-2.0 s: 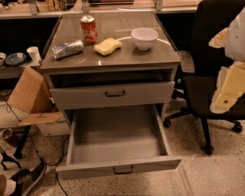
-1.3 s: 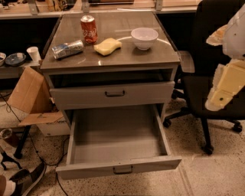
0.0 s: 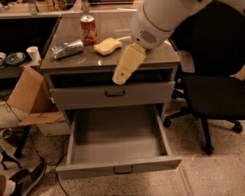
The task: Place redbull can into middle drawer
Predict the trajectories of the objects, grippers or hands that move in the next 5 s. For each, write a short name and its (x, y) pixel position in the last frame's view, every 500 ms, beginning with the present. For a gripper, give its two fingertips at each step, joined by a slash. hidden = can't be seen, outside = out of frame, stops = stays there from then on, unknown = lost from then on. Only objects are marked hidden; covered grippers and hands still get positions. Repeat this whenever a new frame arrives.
robot gripper with yellow fingers: (118, 82)/(136, 29) (93, 79)/(115, 29) (91, 78)/(114, 29) (82, 70)/(110, 30) (70, 60)/(102, 31) (61, 55)/(94, 32) (53, 52)/(87, 33) (48, 53)/(82, 35) (41, 56)/(77, 38) (42, 54)/(76, 38) (45, 52)/(78, 38)

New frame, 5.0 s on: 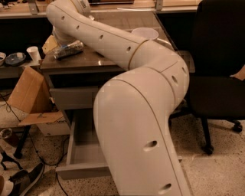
silver and blue Red Bull can: (68, 49) (69, 50) (69, 50) (72, 47) (77, 53) (83, 65) (90, 77) (96, 105) (103, 127) (102, 127) (100, 125)
robot gripper with yellow fingers: (45, 52)/(78, 38) (50, 54)/(82, 43) (52, 56)/(84, 46) (55, 53)/(87, 43) (60, 60)/(92, 50) (69, 72)/(98, 61) (77, 83)/(105, 72) (84, 111)/(110, 100) (90, 134)/(116, 122) (89, 133)/(114, 122) (88, 131)/(112, 120)

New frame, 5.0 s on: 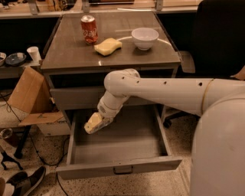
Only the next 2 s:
silver and blue Red Bull can: (100, 125) (107, 130) (114, 136) (118, 140) (121, 142)
robot gripper with yellow fingers: (88, 131)/(112, 120) (95, 135)/(119, 125) (103, 139)/(127, 131) (107, 143)/(131, 136) (110, 145)/(134, 139)

